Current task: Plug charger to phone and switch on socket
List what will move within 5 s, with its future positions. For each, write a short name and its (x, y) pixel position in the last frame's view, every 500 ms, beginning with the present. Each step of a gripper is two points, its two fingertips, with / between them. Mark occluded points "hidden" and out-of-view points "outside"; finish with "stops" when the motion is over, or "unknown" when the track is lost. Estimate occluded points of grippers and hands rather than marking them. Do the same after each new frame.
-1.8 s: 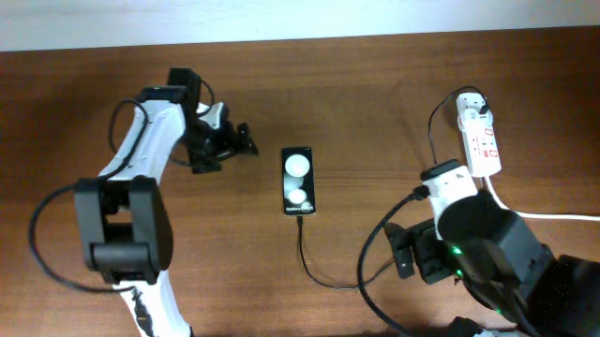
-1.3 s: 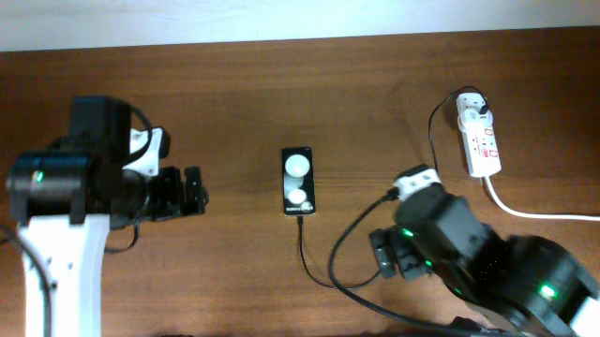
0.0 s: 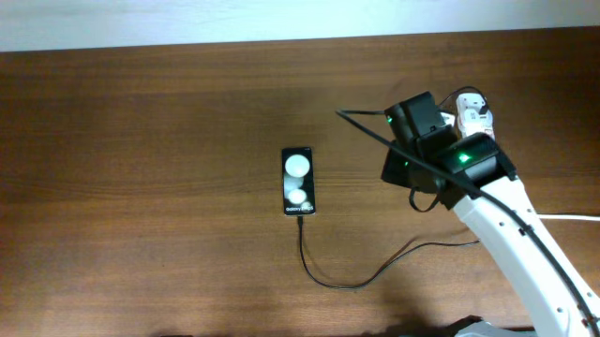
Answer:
robot's left gripper: outside outside outside outside outside outside outside outside outside (130, 247)/(186, 241) (150, 210)/(201, 208)
robot's right gripper: (406, 167)/(407, 167) (519, 140)/(519, 140) (514, 115)/(514, 116) (504, 128)/(504, 128) (494, 126)/(494, 126) (485, 137)/(486, 137) (488, 23)/(488, 23) (445, 33)/(445, 33) (505, 101)/(506, 101) (544, 137)/(548, 135) (583, 178)/(587, 175)

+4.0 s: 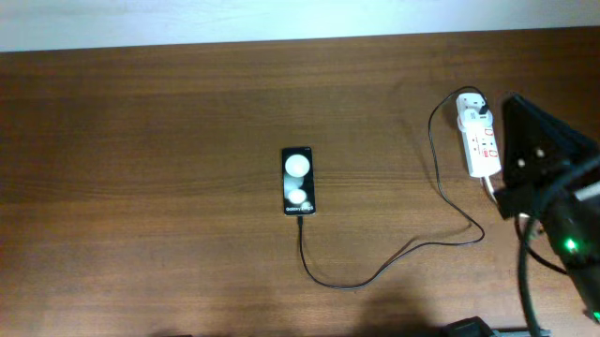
robot's left gripper: outside (130, 247)/(186, 241) (150, 210)/(201, 208) (157, 216)/(205, 213) stops
robot's right gripper: (505, 101)/(506, 101) (544, 137)/(548, 135) (583, 178)/(587, 175) (598, 196)/outside (598, 196)/outside (589, 206)/outside (457, 208)/(518, 203) (457, 218)/(513, 220) (451, 205)/(502, 210) (458, 201)/(509, 209) (444, 194)/(491, 202)

